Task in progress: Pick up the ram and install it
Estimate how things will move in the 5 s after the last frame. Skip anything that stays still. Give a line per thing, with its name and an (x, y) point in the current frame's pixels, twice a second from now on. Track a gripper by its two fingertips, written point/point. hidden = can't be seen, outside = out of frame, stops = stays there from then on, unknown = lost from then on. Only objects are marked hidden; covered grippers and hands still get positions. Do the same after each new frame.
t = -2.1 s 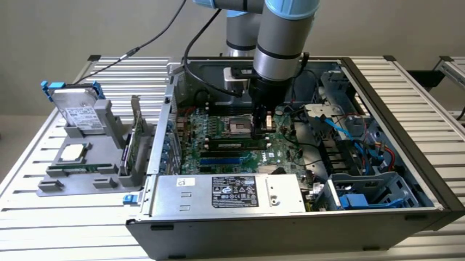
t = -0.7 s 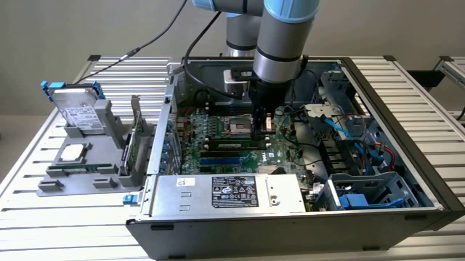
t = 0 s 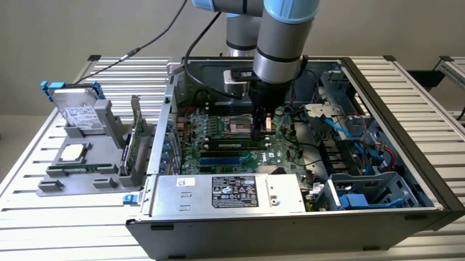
gripper: (256, 139)/(256, 139) (256, 136)/(256, 136) (252, 136)/(252, 136) (248, 136)/(248, 136) (244, 136)/(244, 136) (240, 136)/(240, 136) (235, 136)/(235, 136) (228, 136)/(228, 136) (226, 137)/(226, 137) stops

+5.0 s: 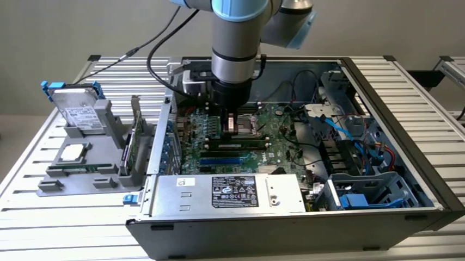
gripper: (226, 139)/(226, 139) (226, 140)/(226, 140) (226, 137)/(226, 137) (228, 136)/(228, 136) (233, 137)/(233, 137) (240, 137)/(240, 137) stops

